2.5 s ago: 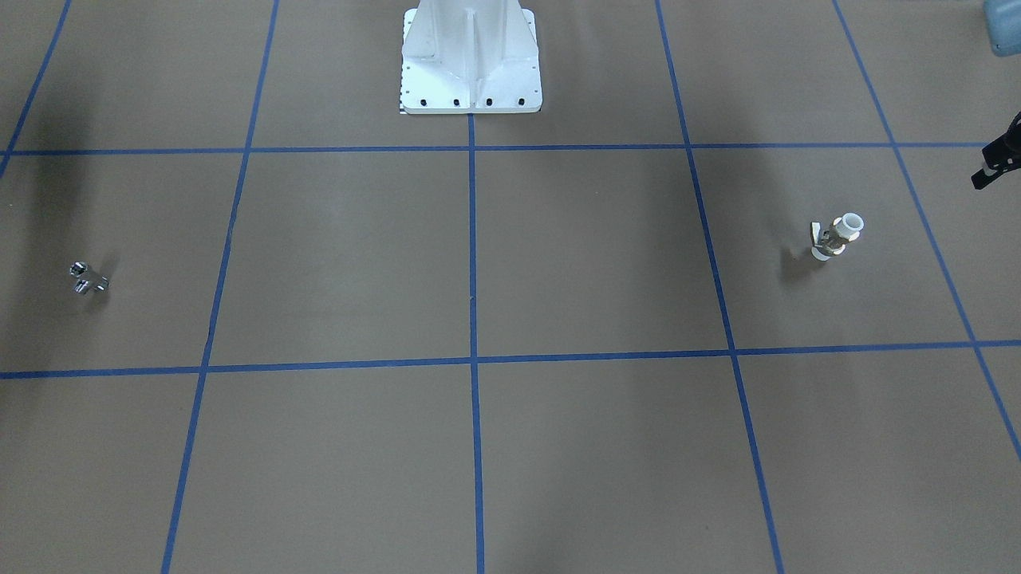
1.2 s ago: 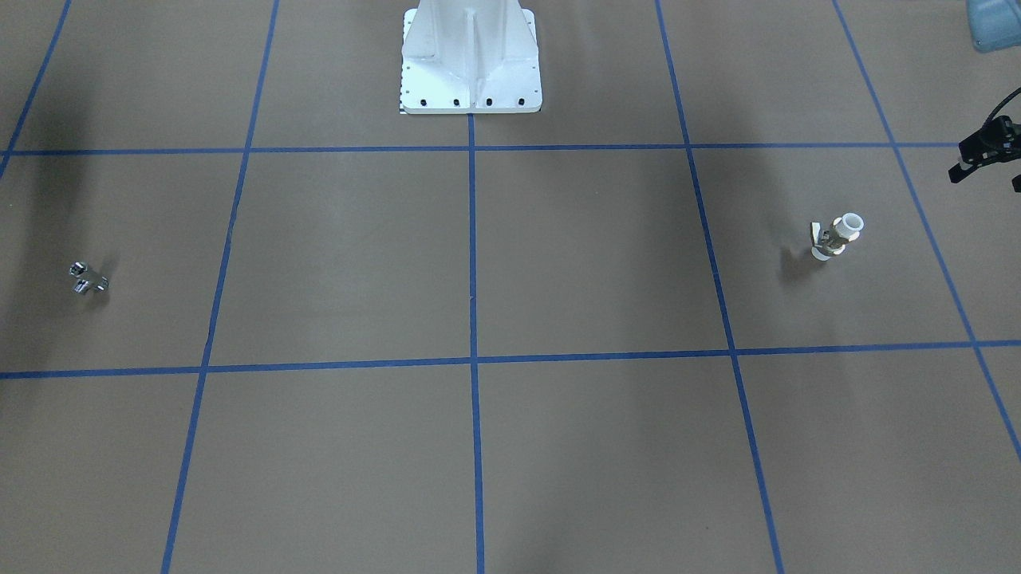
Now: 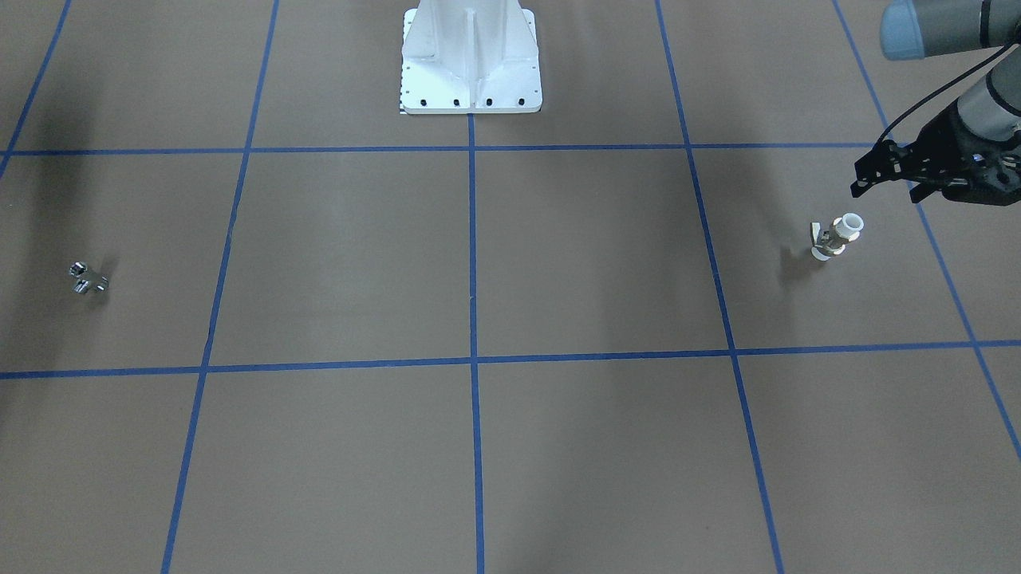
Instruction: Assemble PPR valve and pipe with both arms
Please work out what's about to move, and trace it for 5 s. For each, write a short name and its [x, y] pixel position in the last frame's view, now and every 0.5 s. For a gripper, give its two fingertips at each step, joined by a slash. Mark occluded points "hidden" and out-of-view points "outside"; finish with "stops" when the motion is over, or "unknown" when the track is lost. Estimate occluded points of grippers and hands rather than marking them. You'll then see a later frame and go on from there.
white PPR valve: [836, 236] [836, 236] [836, 236] [836, 236] [835, 236] [831, 234] [808, 235] [706, 245] [605, 255] [547, 265] [508, 275]
robot's left gripper: [909, 200]/[854, 194] [887, 216]/[833, 211] [878, 225]/[825, 220] [872, 226]/[819, 221] [867, 227]/[821, 223] [856, 227]/[829, 225] [846, 216]/[824, 214] [772, 217]/[750, 217] [625, 227]/[602, 231] [524, 265]/[501, 273] [481, 273]/[459, 281]

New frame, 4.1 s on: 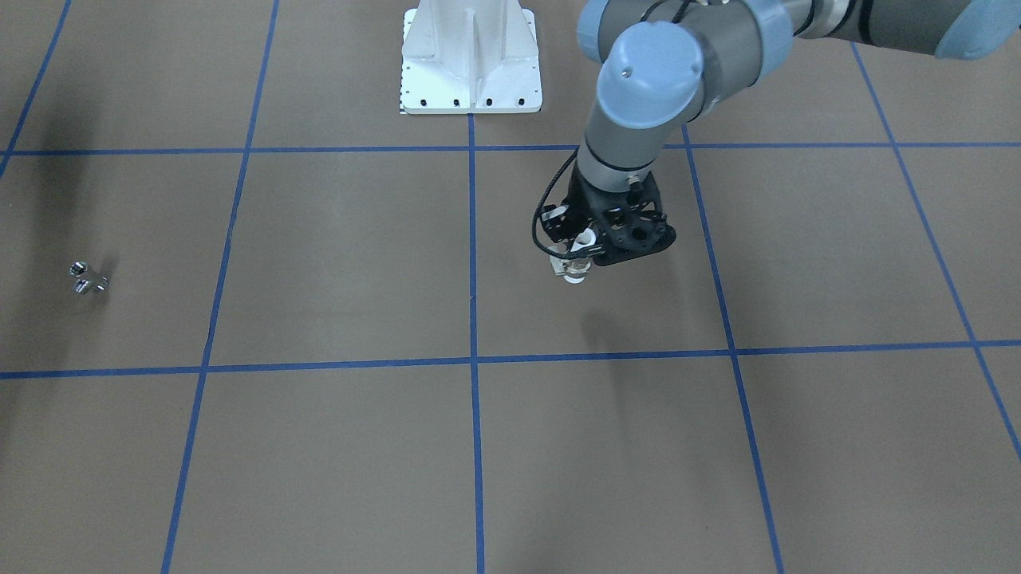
white PPR valve: [576, 258] [536, 268] [496, 278] [466, 285] stops
robot's left gripper: [591, 240]/[567, 245] [506, 270]/[483, 278] [478, 272]/[456, 280] [476, 268]/[455, 277] [479, 268]/[457, 277] [480, 269]/[459, 277] [487, 265]/[451, 279] [496, 244]/[452, 257] [630, 198]/[584, 201] [757, 197]/[708, 197] [773, 197]/[723, 197]
robot's right gripper: outside outside outside outside outside outside outside outside [33, 238]/outside [94, 253]/[38, 252] [111, 266]/[59, 266]

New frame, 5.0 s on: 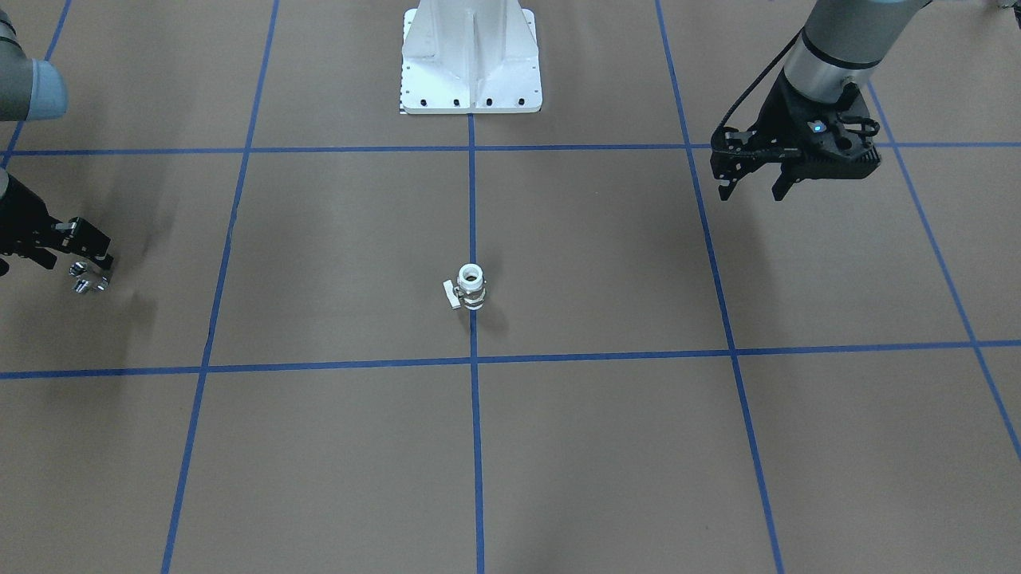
small chrome pipe fitting: [88, 279] [88, 279] [95, 279] [213, 282] [330, 284] [420, 287] [458, 285] [460, 278] [463, 270] stops
robot's left gripper: [773, 197]/[723, 197] [772, 197]/[723, 196] [771, 198]/[722, 198] [827, 205]/[775, 202] [922, 213]/[856, 206] [936, 220]/[868, 212] stops
robot's right gripper: [110, 266]/[58, 265] [111, 274]/[67, 273] [101, 271]/[84, 271] [151, 289]/[132, 288] [328, 285]/[309, 281] [450, 279]/[433, 273] [471, 283]/[454, 277] [472, 271]/[455, 266] [477, 263]/[460, 258] stops

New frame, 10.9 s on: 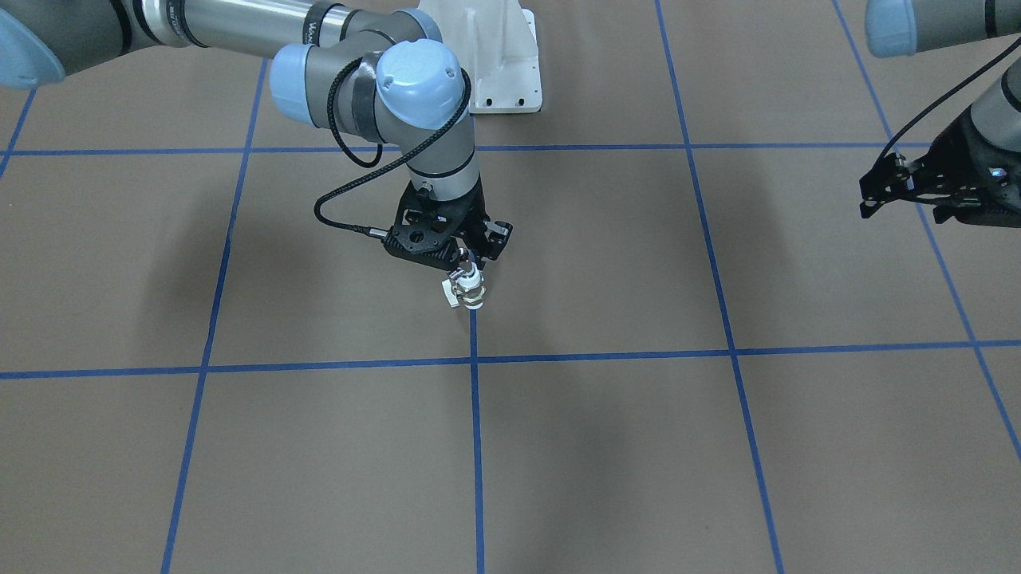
robot's left gripper: [933, 219]/[865, 213] [933, 218]/[865, 213] [933, 218]/[865, 213] [932, 218]/[864, 213] [938, 214]/[869, 208] [999, 203]/[926, 194] outside/[966, 180] outside/[984, 171] outside/[985, 171] outside/[988, 179] outside/[1016, 187]
robot's right gripper: [481, 265]/[456, 258] [487, 265]/[451, 255] [488, 264]/[451, 255] [487, 262]/[449, 253] [391, 258]/[343, 246] [212, 271]/[147, 262] outside outside outside outside outside

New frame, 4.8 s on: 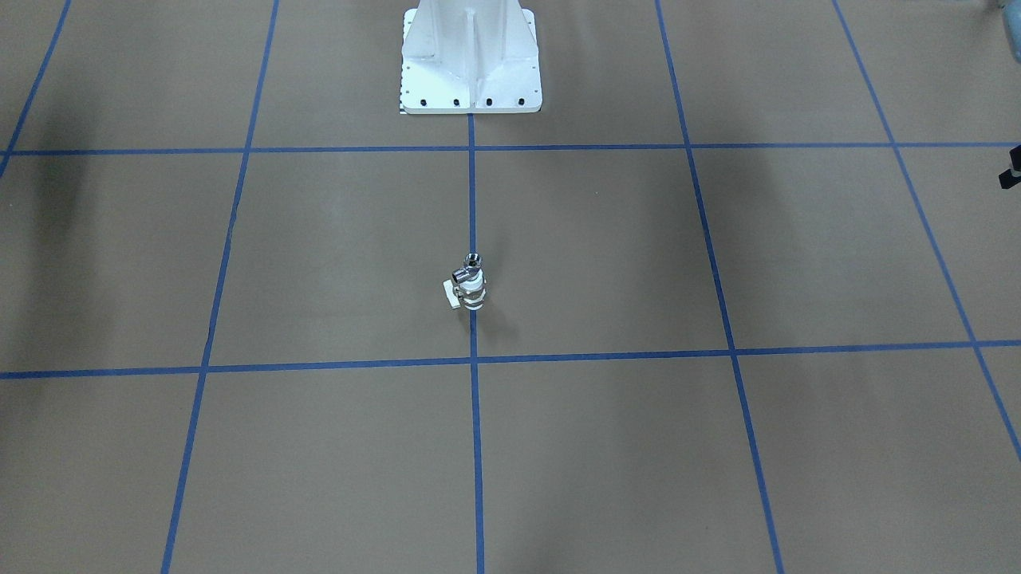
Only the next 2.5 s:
robot's left gripper: outside/[1003, 184] outside stops

